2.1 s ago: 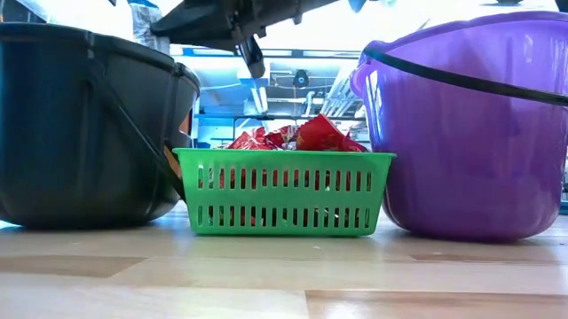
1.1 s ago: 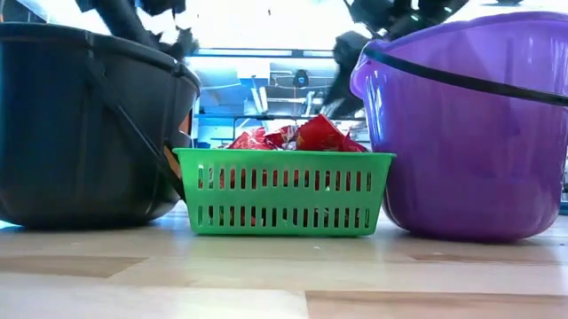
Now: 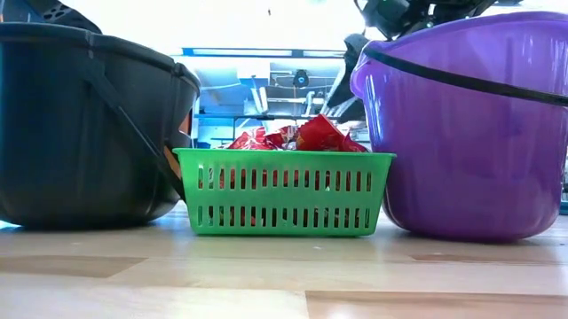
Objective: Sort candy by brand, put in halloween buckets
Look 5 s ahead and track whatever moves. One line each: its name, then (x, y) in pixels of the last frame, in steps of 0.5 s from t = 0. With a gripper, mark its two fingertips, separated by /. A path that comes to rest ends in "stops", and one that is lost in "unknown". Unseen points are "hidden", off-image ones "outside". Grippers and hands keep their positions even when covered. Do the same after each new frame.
silvery white candy packet: hidden hidden hidden hidden hidden hidden hidden hidden (168, 60) (105, 31) hidden
left gripper: (133, 159)/(155, 155) (136, 172)/(158, 167) (139, 182)/(160, 178) (146, 186)/(164, 182) (143, 187)/(158, 184) (146, 191)/(153, 189) (162, 165)/(168, 163) (178, 140)/(183, 138) (178, 58)/(182, 55) (102, 37)/(109, 35) (147, 56)/(174, 54)
right gripper: (326, 106)/(336, 122) (332, 112)/(342, 128) (336, 117)/(346, 132) (335, 117)/(344, 130) (337, 119)/(346, 132) (339, 122)/(348, 135) (339, 123)/(348, 135) (339, 123)/(348, 135) (340, 125)/(349, 135) (341, 125)/(350, 134) (395, 115)/(404, 124)

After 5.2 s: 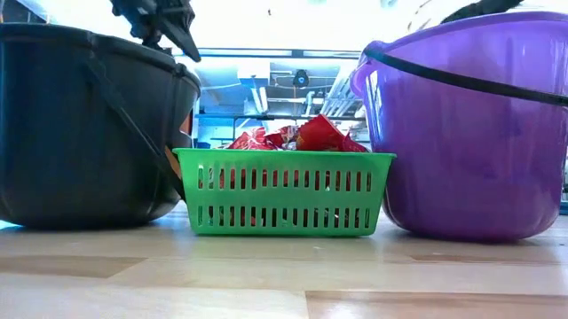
silvery white candy packet: hidden hidden hidden hidden hidden hidden hidden hidden hidden (203, 61) (139, 46)
left gripper: (165, 64)/(200, 61) (199, 71)/(215, 58) (211, 69)/(222, 52) (211, 69)/(222, 53) (211, 69)/(222, 54) (210, 69)/(222, 55) (209, 70)/(221, 56) (210, 72)/(222, 58) (214, 49)/(220, 40) (219, 12)/(214, 11) outside
right gripper: (417, 111)/(426, 120) (457, 109)/(468, 118) (450, 121)/(463, 129) (407, 146)/(421, 152) (359, 153)/(375, 159) (322, 152)/(338, 159) (312, 179)/(322, 183) (297, 182)/(303, 184) (257, 118)/(262, 121) (194, 46)/(198, 49) (138, 33)/(142, 38)

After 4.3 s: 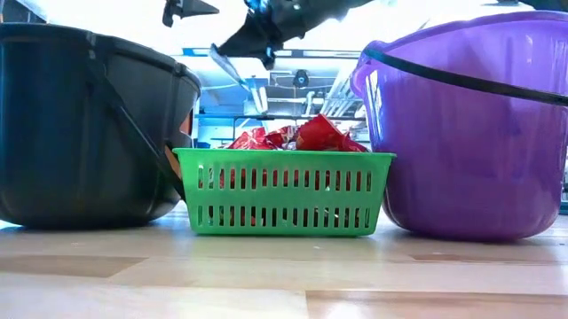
silvery white candy packet: (228, 67) (164, 52) (100, 37) hidden hidden hidden hidden hidden hidden hidden hidden
left gripper: (219, 12)/(214, 11) outside outside outside outside (164, 21)/(162, 17) (158, 36)/(155, 38) (128, 53)/(124, 56) (111, 58)/(106, 60) stops
right gripper: (217, 50)/(221, 54) (160, 38)/(165, 43) (104, 26)/(108, 31) (189, 39)/(198, 41) (275, 52)/(288, 52) (319, 21)/(330, 20) (357, 20)/(367, 16) (396, 19)/(404, 15) (434, 6)/(441, 4) (491, 22)/(500, 22) (514, 39)/(523, 39)

